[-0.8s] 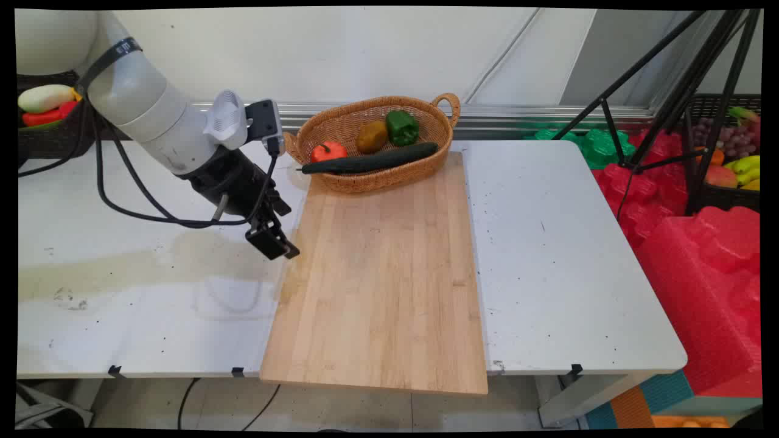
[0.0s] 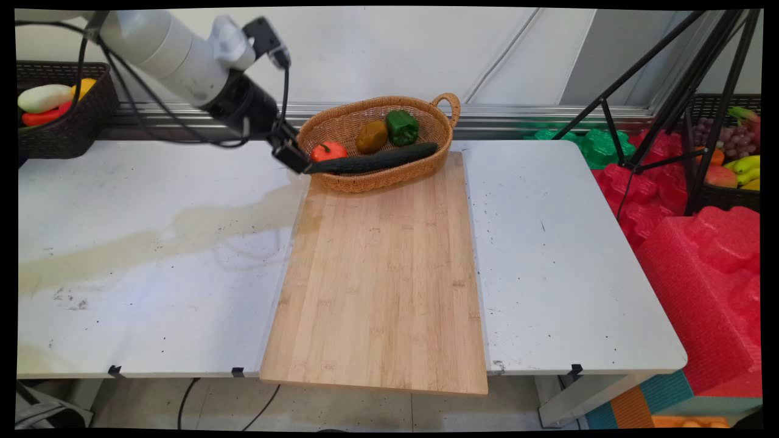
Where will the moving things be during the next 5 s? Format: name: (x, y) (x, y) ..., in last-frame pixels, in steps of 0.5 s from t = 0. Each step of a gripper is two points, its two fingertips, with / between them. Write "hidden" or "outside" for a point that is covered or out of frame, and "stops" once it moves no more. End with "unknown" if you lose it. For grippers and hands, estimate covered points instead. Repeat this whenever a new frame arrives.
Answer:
brown kiwi fruit: (371, 136) (371, 136) (371, 136) (371, 136) (371, 136) (371, 135) (366, 114) (383, 102) (408, 139) (410, 170) (412, 201)
black robot gripper: (307, 168)/(298, 141) (327, 127)/(316, 123) (345, 117)/(336, 116) (368, 131)/(357, 126) (385, 142)/(368, 133) (382, 136)/(367, 130) (381, 116)/(365, 109) (397, 106)/(380, 97) (425, 142)/(405, 131) (427, 174)/(407, 162) (428, 206)/(409, 193)

